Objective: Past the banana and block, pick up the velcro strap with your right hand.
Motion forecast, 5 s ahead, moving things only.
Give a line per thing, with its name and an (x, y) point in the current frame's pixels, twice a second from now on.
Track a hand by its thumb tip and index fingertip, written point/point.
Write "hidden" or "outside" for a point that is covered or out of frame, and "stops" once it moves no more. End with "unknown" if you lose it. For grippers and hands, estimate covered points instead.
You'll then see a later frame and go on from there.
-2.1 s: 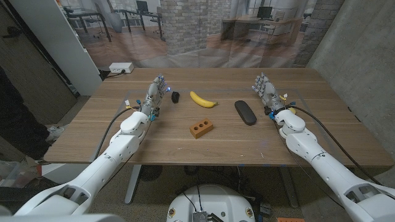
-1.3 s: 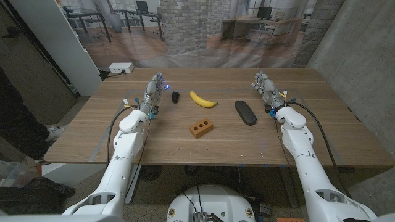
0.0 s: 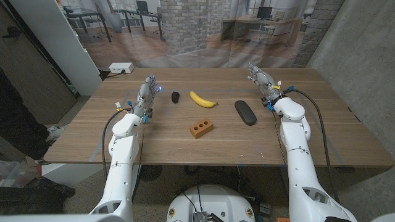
left robot hand: (160, 88)/(152, 75) (156, 89)/(148, 76) (153, 89)/(146, 76) (152, 89)/(144, 76) (151, 89)/(143, 76) (150, 89)/(142, 76) (149, 89)/(140, 76) (148, 89)/(139, 76) stops
right robot hand: (248, 78)/(250, 62) (244, 74)/(244, 59) (241, 70)/(239, 56) (237, 66)/(232, 54) (233, 62)/(227, 53) (222, 55)/(224, 50) (214, 54)/(219, 48) (207, 55)/(213, 47) (200, 57)/(207, 47) (193, 60)/(200, 48) (186, 63)/(194, 49)

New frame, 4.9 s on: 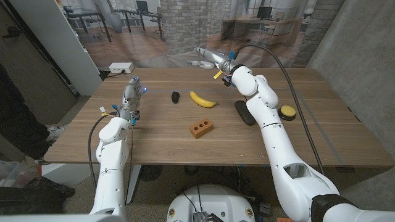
right robot hand: (187, 62)/(194, 49) (182, 66)/(189, 52) (178, 70)/(184, 55) (175, 73)/(180, 57) (173, 76)/(178, 61) (170, 80)/(175, 64) (168, 83)/(173, 68) (167, 84)/(173, 70) (166, 87)/(172, 72) (166, 89)/(171, 75) (166, 92)/(171, 79)

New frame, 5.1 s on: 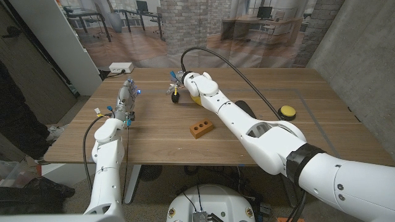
right robot hand: (167, 93)/(171, 80) (169, 96)/(171, 84) (170, 97)/(172, 88) (170, 99)/(173, 90) (171, 101)/(174, 93) (174, 103)/(175, 95) (176, 104)/(175, 96) (177, 102)/(174, 95) (177, 100)/(172, 94) (176, 98)/(170, 92) (174, 94)/(167, 89)

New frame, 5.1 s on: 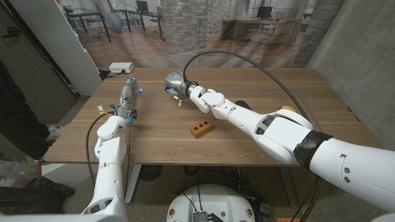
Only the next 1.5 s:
black rolled velcro strap: (172, 90) (172, 87) (173, 84) (173, 81)
right robot hand: (173, 93)/(167, 89) (173, 89)/(167, 85) (173, 86)/(167, 82) (174, 83)/(167, 78)

